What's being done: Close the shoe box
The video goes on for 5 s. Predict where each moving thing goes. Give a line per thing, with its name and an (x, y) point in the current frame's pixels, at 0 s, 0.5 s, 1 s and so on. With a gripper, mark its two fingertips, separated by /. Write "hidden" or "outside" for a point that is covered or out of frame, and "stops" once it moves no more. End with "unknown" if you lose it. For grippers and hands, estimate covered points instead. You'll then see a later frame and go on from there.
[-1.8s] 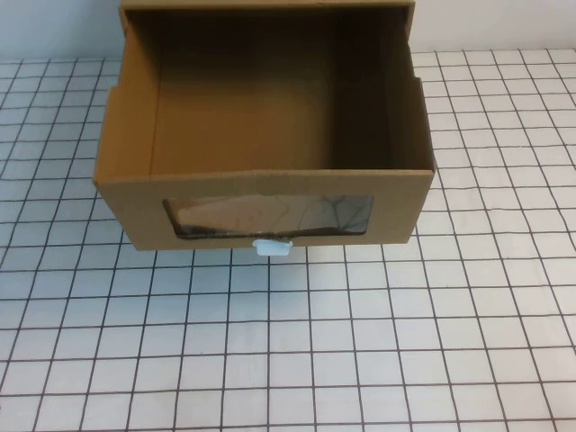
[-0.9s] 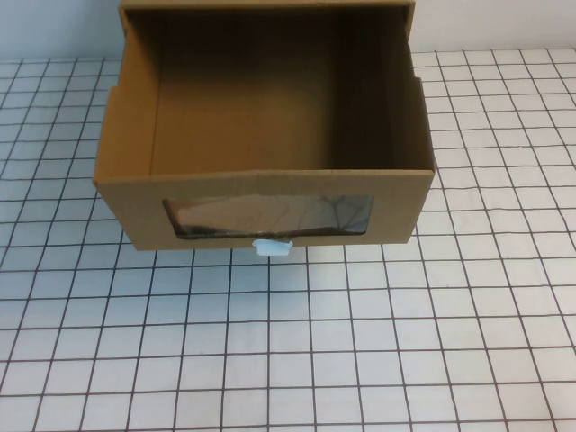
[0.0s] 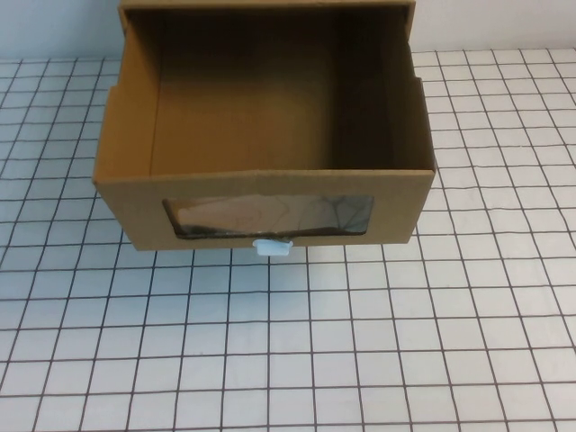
brown cardboard shoe box drawer: (265, 129) (265, 129) (265, 129) (265, 129) (265, 129) (265, 129) (266, 129) (268, 102) (273, 80) (275, 71) (273, 64)
robot's right gripper: outside outside outside outside (280, 378)/(280, 378) outside (178, 313)/(178, 313) (218, 166)/(218, 166) (232, 119)/(232, 119) (247, 86)/(247, 86) (253, 94)/(253, 93)

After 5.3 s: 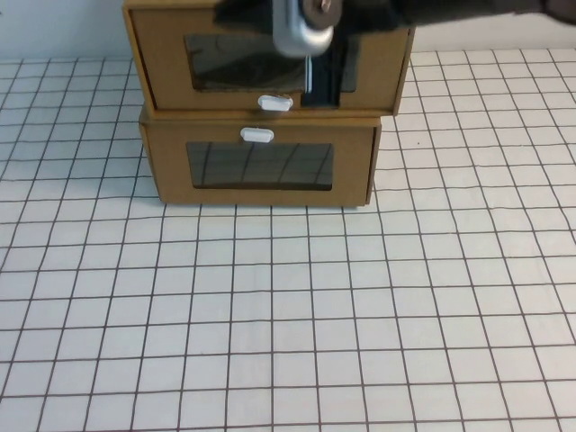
robot's right gripper: (239, 15)/(239, 15) outside outside outside outside outside outside outside outside outside outside

